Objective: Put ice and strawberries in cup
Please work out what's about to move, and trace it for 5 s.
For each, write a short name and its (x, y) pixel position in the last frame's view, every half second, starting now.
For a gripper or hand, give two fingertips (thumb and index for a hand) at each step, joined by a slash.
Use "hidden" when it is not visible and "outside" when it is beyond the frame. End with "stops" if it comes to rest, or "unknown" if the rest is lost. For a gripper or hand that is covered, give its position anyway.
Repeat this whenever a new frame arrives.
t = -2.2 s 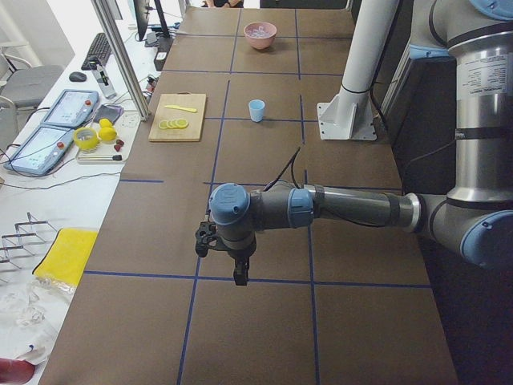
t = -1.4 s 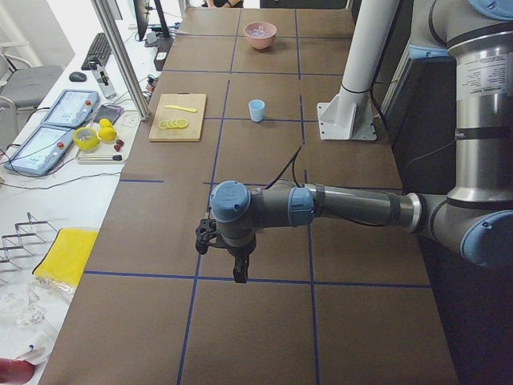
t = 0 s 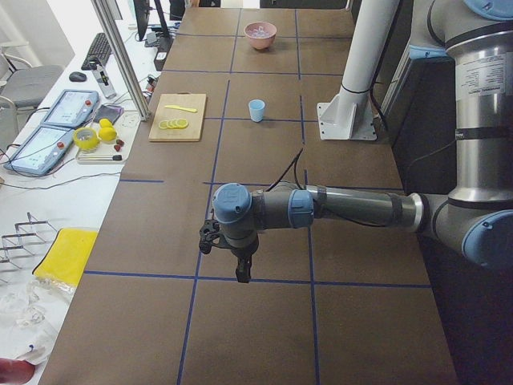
human hand on the left: outside outside (63, 18)/(61, 23) (66, 31)/(66, 36) (71, 49)/(73, 54) (76, 66)/(80, 71) (78, 72)/(83, 77) (79, 73)/(84, 77) stops
human hand on the right: outside outside (130, 6)/(132, 10) (112, 22)/(115, 26) (89, 42)/(92, 46) (65, 63)/(69, 66) (59, 68)/(62, 71) (62, 65)/(62, 70) (65, 62)/(62, 68) (73, 55)/(71, 60) (78, 52)/(75, 57)
robot's right gripper: (276, 7)/(276, 1) (273, 12)/(271, 6) (266, 22)/(263, 15) (265, 28)/(262, 22) (266, 31)/(263, 25) (267, 33)/(264, 28) (267, 34)/(264, 29) (266, 34)/(264, 31) (264, 31)/(264, 29) (265, 24)/(264, 22) (263, 35)/(263, 34)

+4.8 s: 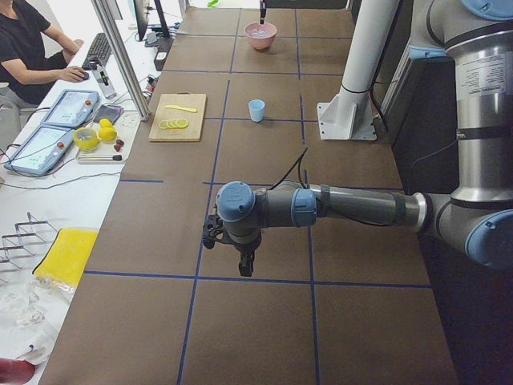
clear ice cube: (262, 22) (258, 48) (254, 74) (253, 85) (254, 92) (254, 97) hidden hidden hidden hidden hidden
robot's left gripper: (250, 270)/(254, 242) (250, 269)/(255, 241) (251, 269)/(255, 241) (250, 267)/(255, 239) (250, 267)/(255, 238) (251, 267)/(255, 238) (247, 254)/(251, 226) (248, 230)/(249, 206) (248, 223)/(250, 199) (248, 219)/(250, 195) (248, 219)/(250, 195)
robot's right gripper: (264, 28)/(264, 26) (261, 48)/(262, 47) (258, 78)/(260, 77) (257, 96)/(259, 95) (259, 100)/(260, 99) (257, 101)/(261, 99) (255, 93)/(261, 89) (256, 65)/(263, 61) (256, 52)/(260, 46) (255, 41)/(257, 33) (254, 35)/(256, 26)

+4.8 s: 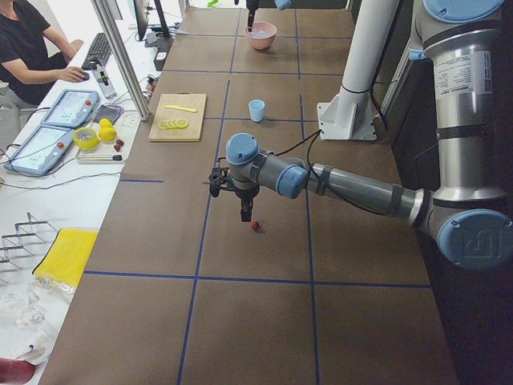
clear ice cube: (260, 34) (260, 34) (260, 34) (260, 34) (260, 34) (260, 34) (261, 31) (263, 28) (264, 24) (261, 35) (258, 56)
human hand on the right: (77, 53)/(75, 59) (78, 48)/(78, 50) (78, 42)/(81, 41) (82, 40)/(87, 37) (88, 41)/(96, 38) (94, 42)/(105, 40) (95, 42)/(106, 40) (95, 42)/(105, 39) (95, 42)/(105, 38) (95, 42)/(105, 38) (88, 47)/(93, 46)
robot's right gripper: (253, 35)/(255, 27) (256, 36)/(259, 28) (260, 38)/(263, 31) (262, 38)/(265, 32) (263, 38)/(265, 33) (263, 39)/(265, 34) (264, 39)/(265, 35) (264, 38)/(265, 36) (267, 28)/(267, 27) (262, 38)/(263, 37) (262, 66)/(264, 65)

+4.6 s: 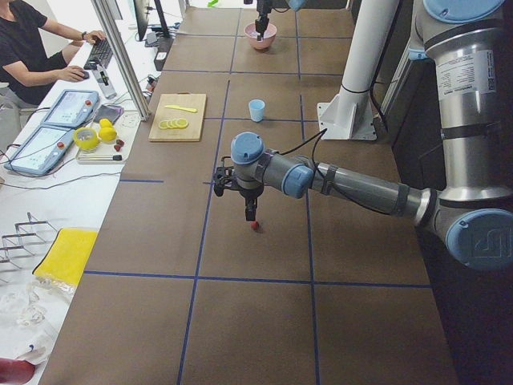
clear ice cube: (260, 39) (257, 63) (255, 86) (253, 100) (253, 102) hidden hidden hidden hidden hidden hidden
human hand on the right: (95, 42)/(105, 38) (86, 48)/(89, 49) (76, 55)/(73, 60) (73, 57)/(68, 63) (76, 54)/(72, 59) stops
robot's right gripper: (262, 44)/(264, 43) (261, 73)/(264, 72) (256, 96)/(259, 95) (258, 105)/(261, 103) (257, 106)/(264, 102) (252, 94)/(259, 90) (250, 58)/(255, 54) (256, 35)/(259, 29) (258, 33)/(262, 26) (257, 35)/(261, 29) (255, 37)/(259, 31)

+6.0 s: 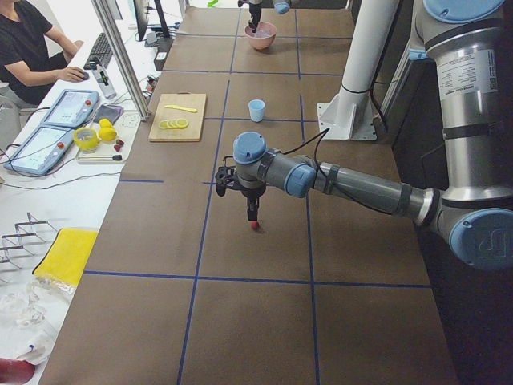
clear ice cube: (255, 32) (253, 32) (251, 31) (249, 31) (250, 56) (252, 83) (252, 94) (253, 99) hidden hidden hidden
human hand on the right: (76, 54)/(72, 59) (73, 56)/(68, 61) (70, 57)/(65, 62) (67, 59)/(61, 64) (76, 57)/(78, 60) (87, 55)/(98, 55) stops
robot's right gripper: (258, 36)/(259, 34) (256, 34)/(257, 32) (251, 27)/(253, 25) (251, 36)/(253, 35) (251, 61)/(254, 60) (254, 88)/(258, 87) (255, 101)/(258, 100) (256, 104)/(260, 103) (256, 104)/(261, 102) (255, 91)/(265, 88) (263, 64)/(273, 58)

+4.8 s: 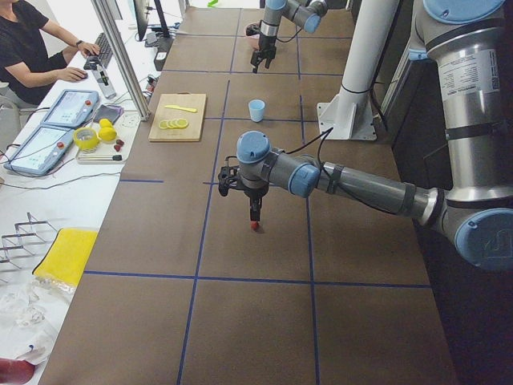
robot's left gripper: (256, 218)/(258, 194) (255, 220)/(257, 196) (256, 222)/(258, 200) (251, 226)/(253, 206) (254, 232)/(255, 213) (255, 235)/(256, 217) (256, 229)/(256, 222) (252, 196)/(252, 189) (252, 138)/(251, 132) (257, 108)/(256, 102) (254, 103)/(253, 98)
robot's right gripper: (259, 75)/(270, 70) (265, 51)/(273, 44) (265, 34)/(270, 27) (266, 25)/(270, 17) (266, 23)/(270, 16) (266, 23)/(270, 16) (266, 23)/(270, 16) (265, 21)/(269, 14) (264, 17)/(267, 9) (264, 11)/(266, 3) (265, 6)/outside

